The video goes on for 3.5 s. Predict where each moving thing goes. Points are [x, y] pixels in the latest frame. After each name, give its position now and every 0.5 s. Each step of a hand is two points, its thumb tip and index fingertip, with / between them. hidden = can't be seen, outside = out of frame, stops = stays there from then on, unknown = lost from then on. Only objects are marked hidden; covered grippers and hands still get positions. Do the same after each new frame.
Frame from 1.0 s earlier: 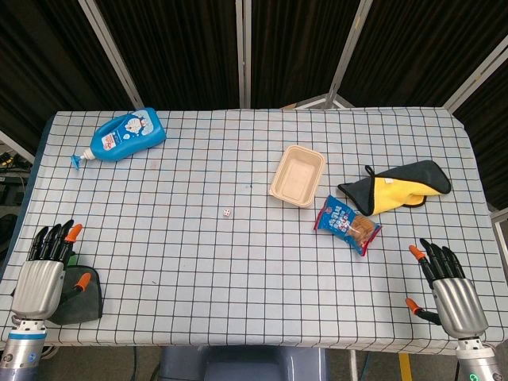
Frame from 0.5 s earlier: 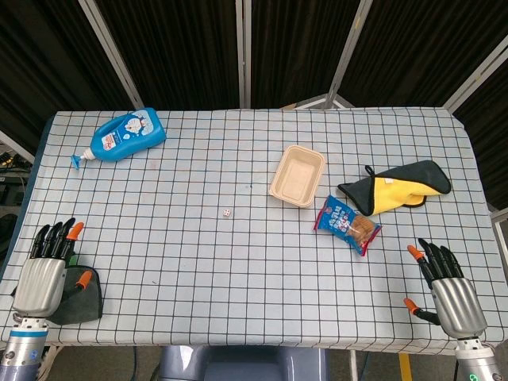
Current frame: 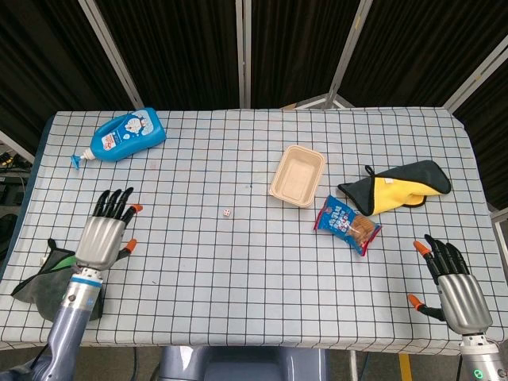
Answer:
small white die: [227, 213] [227, 213] [227, 213] [227, 213] [227, 213] [227, 213] [223, 212] [200, 224]
left robot hand: [134, 240]/[141, 208] [187, 222]/[193, 200] [205, 219]/[211, 202] [217, 219]/[223, 201] [222, 218]/[228, 203] [226, 217]/[231, 205] [222, 216]/[227, 206] [198, 228]/[204, 219]
right robot hand: [410, 296]/[415, 243] [414, 294]/[422, 240] [419, 291]/[428, 238] [420, 290]/[429, 237] [421, 289]/[430, 236] stops

